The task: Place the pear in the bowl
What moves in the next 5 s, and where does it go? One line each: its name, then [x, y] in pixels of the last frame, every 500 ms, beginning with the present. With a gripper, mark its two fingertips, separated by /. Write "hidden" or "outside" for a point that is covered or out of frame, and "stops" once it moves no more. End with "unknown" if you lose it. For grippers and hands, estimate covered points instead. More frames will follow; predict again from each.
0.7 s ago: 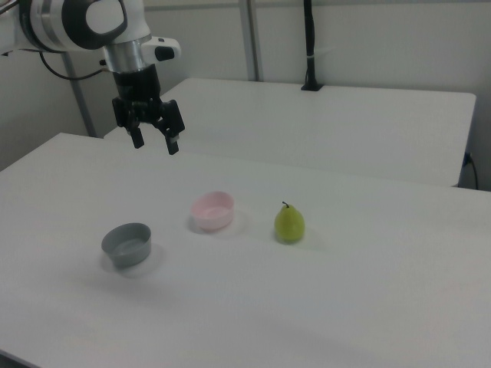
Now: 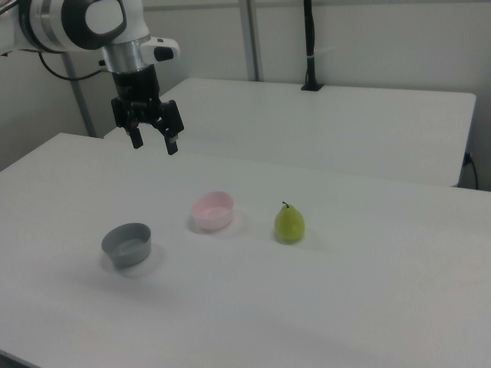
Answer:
green pear: [289, 225] [289, 225] [289, 225] [289, 225] [289, 225] [289, 225] [289, 225] [290, 225] [290, 222] [279, 206] [268, 190]
gripper: [173, 152]/[142, 147] [175, 152]/[142, 148] [194, 154]/[159, 150] [239, 165]/[204, 162] [279, 189]/[246, 185] [296, 207]/[264, 202] [303, 223]/[272, 218] [306, 228]/[275, 222] [305, 229]/[279, 225] [305, 227]/[280, 224] [302, 204]/[275, 201]

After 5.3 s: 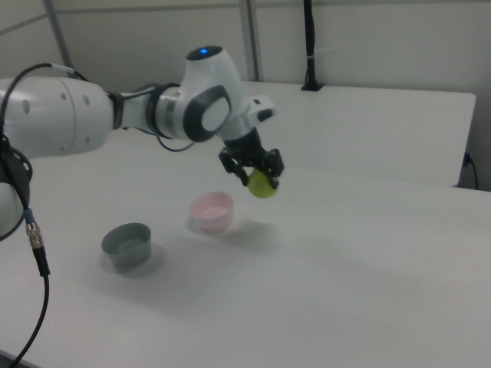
green pear: [262, 181] [235, 181] [209, 180] [206, 190] [208, 196] [209, 199] [210, 202] [210, 206] stops
gripper: [277, 187]/[251, 185] [225, 173]/[200, 172] [214, 180]/[190, 180] [217, 196]/[194, 197] [220, 200]/[196, 201] [221, 200]/[197, 200] [222, 199]/[196, 200] [222, 197]/[196, 197] [214, 169]/[186, 169] [178, 146]/[148, 143] [154, 141]/[124, 136]

